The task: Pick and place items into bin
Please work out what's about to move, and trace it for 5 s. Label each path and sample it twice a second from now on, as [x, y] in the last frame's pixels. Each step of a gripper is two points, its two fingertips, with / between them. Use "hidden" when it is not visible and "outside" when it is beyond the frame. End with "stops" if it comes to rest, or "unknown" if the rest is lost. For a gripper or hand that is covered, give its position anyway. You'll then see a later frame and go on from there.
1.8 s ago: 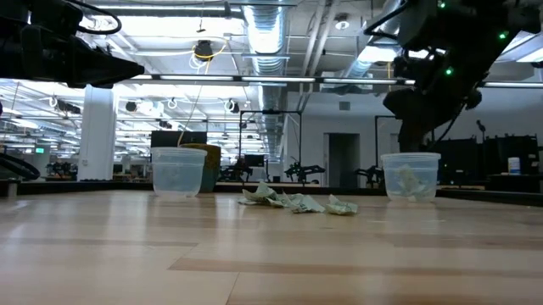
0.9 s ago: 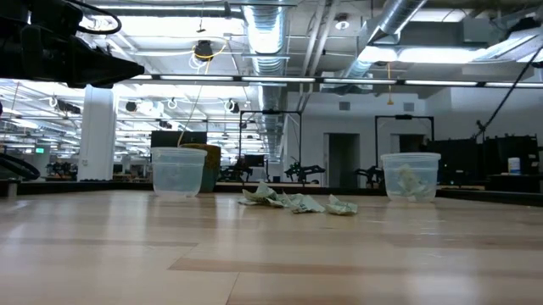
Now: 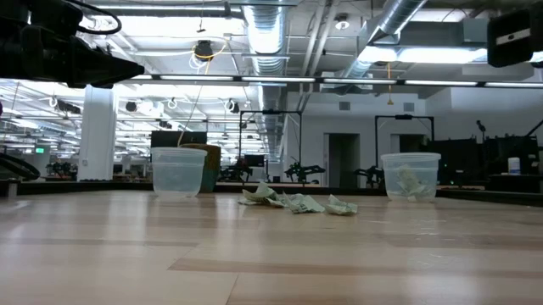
robot's left gripper: [143, 71]/[138, 69] [143, 71]/[138, 70] [143, 71]/[138, 70] [143, 71]/[138, 70] [143, 71]/[138, 70] [143, 62]/[138, 55] [141, 36]/[133, 24] [208, 37]/[203, 24] [296, 74]/[301, 66] [315, 92]/[316, 81] [340, 131]/[341, 121]
robot's right gripper: outside [536, 23]/[501, 37] [468, 54]/[450, 64] [428, 100]/[420, 105] [446, 81]/[432, 89] [459, 54]/[443, 63] stops

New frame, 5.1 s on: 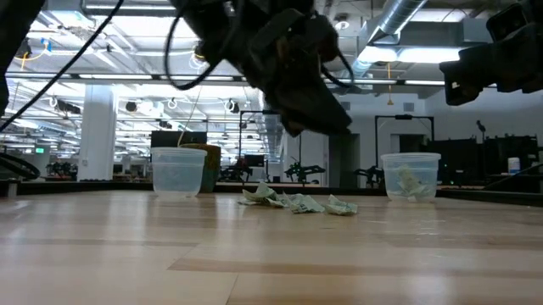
crumpled banknote: [341, 206] [341, 206] [341, 206] [341, 206] [341, 207] [340, 206] [338, 205] [327, 193] [278, 142] [225, 121] [190, 109]
crumpled banknote: [305, 204] [305, 204] [305, 204] [305, 204] [305, 204] [304, 204] [303, 204] [298, 203] [287, 203] stops
robot's left gripper: [348, 135]/[349, 126] [352, 160]/[349, 156] [346, 165]/[340, 166] [354, 161]/[344, 163] [356, 189]/[346, 192] [344, 204]/[335, 206] [340, 205]/[335, 206] [339, 202]/[339, 202] [285, 134]/[285, 134] [225, 125]/[225, 125] [189, 116]/[189, 116]

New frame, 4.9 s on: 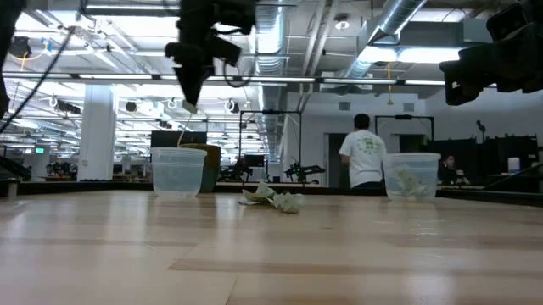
crumpled banknote: [190, 106] [188, 120] [187, 134] [185, 147] [185, 172] [186, 191] stops
crumpled banknote: [287, 203] [287, 203] [287, 203] [287, 203] [287, 203] [287, 203] [288, 203] [288, 202] [277, 187] [232, 125] [203, 95]
robot's left gripper: [190, 109]/[190, 109] [183, 140]/[183, 140] [187, 140]/[186, 140] [188, 139]/[186, 140] [269, 94]/[267, 93] [296, 150]/[288, 152] [302, 186]/[290, 188] [293, 209]/[281, 210] [283, 199]/[282, 200] [229, 121]/[229, 121] [205, 89]/[205, 89]

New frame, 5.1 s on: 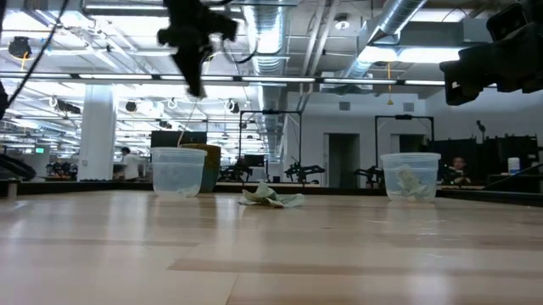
crumpled banknote: [198, 91] [193, 120] [188, 146] [181, 169] [176, 188] stops
crumpled banknote: [286, 201] [286, 201] [286, 201] [286, 201] [286, 201] [286, 201] [281, 201] [278, 201] [290, 193] [296, 134] [246, 96]
robot's left gripper: [195, 95]/[195, 95] [177, 143]/[177, 143] [190, 139]/[191, 140] [247, 100]/[249, 97] [306, 111]/[308, 106] [301, 173]/[302, 171] [289, 202]/[291, 204] [289, 204]/[291, 206] [302, 200]/[302, 200] [320, 129]/[320, 129] [246, 100]/[246, 100]

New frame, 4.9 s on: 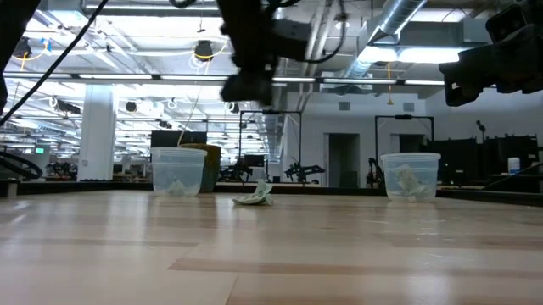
crumpled banknote: [257, 98] [204, 86] [188, 122] [175, 147] [179, 174] [180, 180] stops
robot's left gripper: [269, 103]/[269, 103] [209, 92]/[209, 92] [188, 136]/[188, 136] [186, 144]/[186, 144] [192, 142]/[192, 144] [242, 119]/[243, 118] [275, 126]/[276, 123] [271, 172]/[271, 173] [262, 198]/[262, 202] [268, 197]/[268, 198] [289, 179]/[289, 179]

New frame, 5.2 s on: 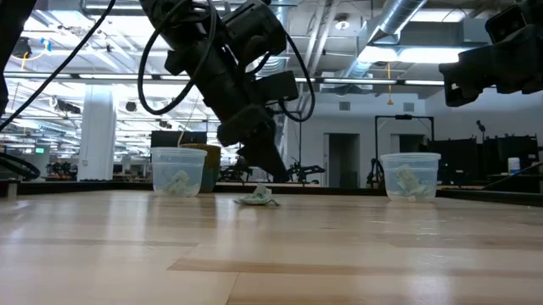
crumpled banknote: [259, 195] [259, 195] [263, 199] [275, 196] [308, 167] [298, 112] [219, 118] [182, 136] [177, 139] [176, 181] [176, 181]
creased banknote: [260, 202] [260, 202] [263, 202] [273, 201] [295, 196] [300, 200] stops
robot's left gripper: [288, 179]/[288, 179] [274, 185]/[274, 189] [273, 203]/[272, 207] [280, 208]/[280, 209] [326, 157]/[326, 157] [302, 95]/[302, 95] [218, 103]/[218, 103] [193, 134]/[193, 134] [187, 126]/[187, 126] [196, 125]/[200, 131] [274, 123]/[280, 123]

